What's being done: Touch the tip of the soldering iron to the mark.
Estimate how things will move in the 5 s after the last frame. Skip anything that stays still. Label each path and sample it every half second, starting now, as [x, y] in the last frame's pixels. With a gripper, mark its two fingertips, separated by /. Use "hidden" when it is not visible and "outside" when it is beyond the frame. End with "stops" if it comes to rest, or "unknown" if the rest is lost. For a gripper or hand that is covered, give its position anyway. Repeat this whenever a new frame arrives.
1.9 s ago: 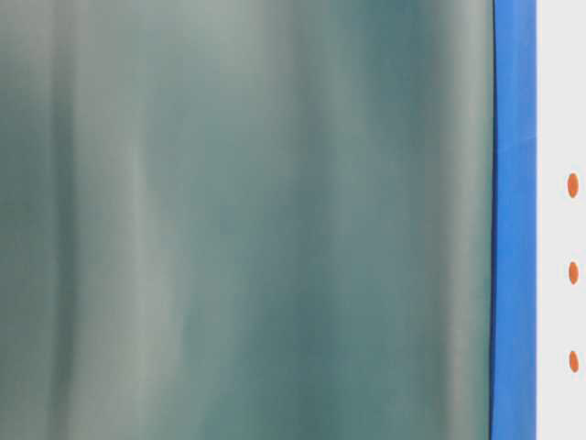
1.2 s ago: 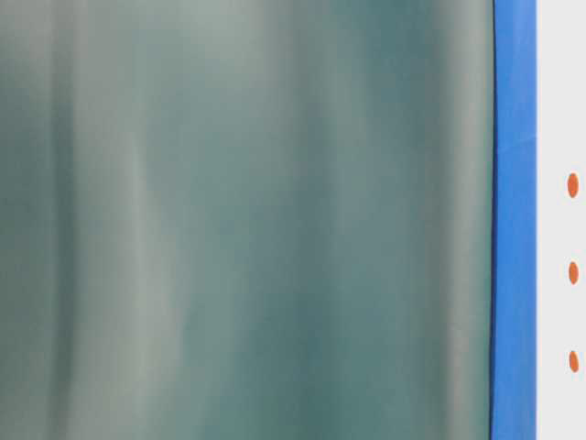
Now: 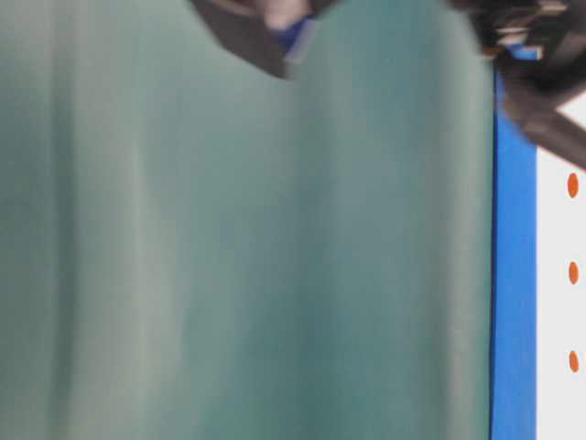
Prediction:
red-handled soldering iron: hidden hidden hidden hidden [449, 217] [424, 213] [412, 214] [404, 207] [446, 182] [469, 167] [471, 165]
black robot gripper: outside outside outside outside [498, 152]/[481, 168] [463, 157]/[448, 174] [435, 181]/[423, 190] [425, 180]/[413, 188] [462, 150]/[451, 161] [482, 132]/[472, 144] [484, 129]/[474, 141]

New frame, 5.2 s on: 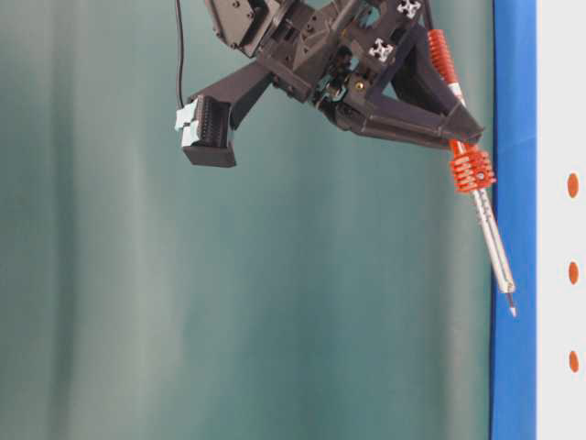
red-handled soldering iron: [470, 165] [499, 191] [528, 218] [530, 218] [532, 218] [533, 218] [516, 218] [445, 219] [411, 189] [418, 146] [417, 126]
black robot gripper: [483, 129]/[473, 142] [514, 157]/[503, 169] [544, 185]/[532, 196] [546, 185]/[534, 196] [548, 184]/[537, 196] [549, 184]/[537, 196] [533, 185]/[521, 196] [462, 185]/[451, 196] [428, 153]/[417, 164] [434, 109]/[423, 120] [434, 86]/[423, 99]

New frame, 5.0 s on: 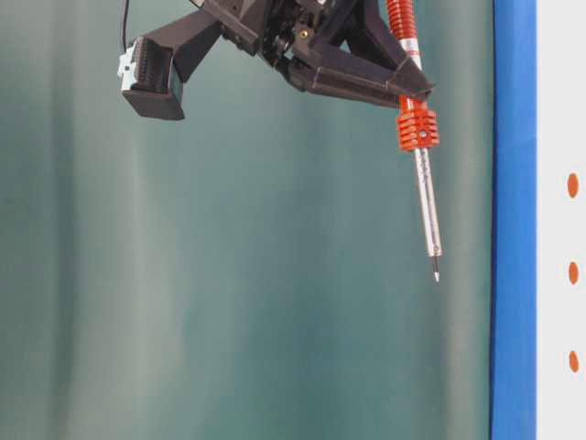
red-handled soldering iron: [417, 126] [417, 126] [430, 127] [487, 131] [521, 129] [536, 128] [537, 128] [538, 126] [538, 126] [484, 124] [423, 123]
black robot gripper: [434, 86]/[423, 99] [434, 86]/[423, 99] [448, 87]/[437, 100] [501, 92]/[490, 105] [537, 91]/[526, 105] [553, 88]/[541, 104] [553, 87]/[541, 103] [555, 85]/[543, 101] [555, 85]/[543, 101] [501, 85]/[490, 99] [440, 84]/[429, 97]

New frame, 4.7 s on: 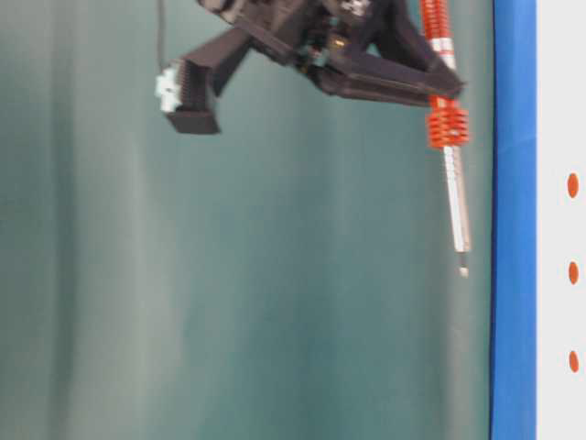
red-handled soldering iron: [448, 123] [406, 124] [407, 100] [409, 71] [412, 50] [411, 50] [416, 50] [489, 49] [529, 51] [546, 52] [547, 48]
black robot gripper: [464, 84]/[453, 97] [423, 84]/[412, 97] [423, 58]/[413, 71] [425, 26]/[415, 39] [427, 2]/[417, 16] [427, 2]/[417, 16] [430, 1]/[420, 15] [501, 0]/[490, 14] [544, 2]/[532, 17] [563, 2]/[551, 17] [565, 0]/[553, 13]

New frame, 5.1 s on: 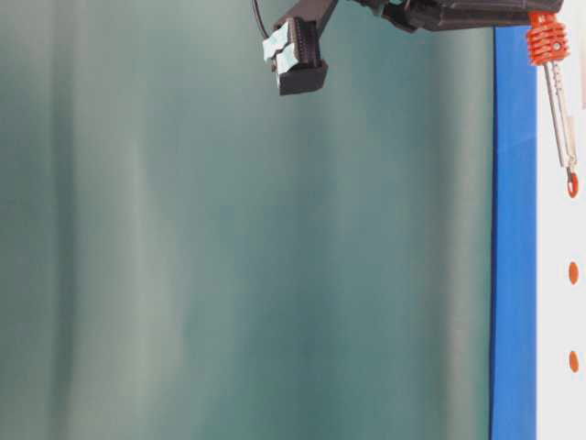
red-handled soldering iron: [548, 48] [546, 48] [479, 54] [375, 52] [363, 43] [418, 32] [483, 20] [519, 14] hidden hidden hidden
black robot gripper: [565, 0]/[553, 12] [563, 0]/[551, 12] [498, 8]/[486, 20] [400, 3]/[389, 16] [388, 0]/[379, 6] outside outside outside outside outside outside

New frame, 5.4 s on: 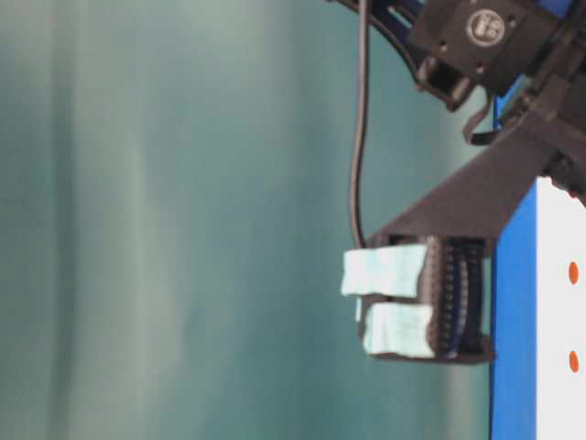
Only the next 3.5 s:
black robot gripper: outside outside outside outside [547, 219]/[509, 223] [436, 145]/[403, 150] outside outside

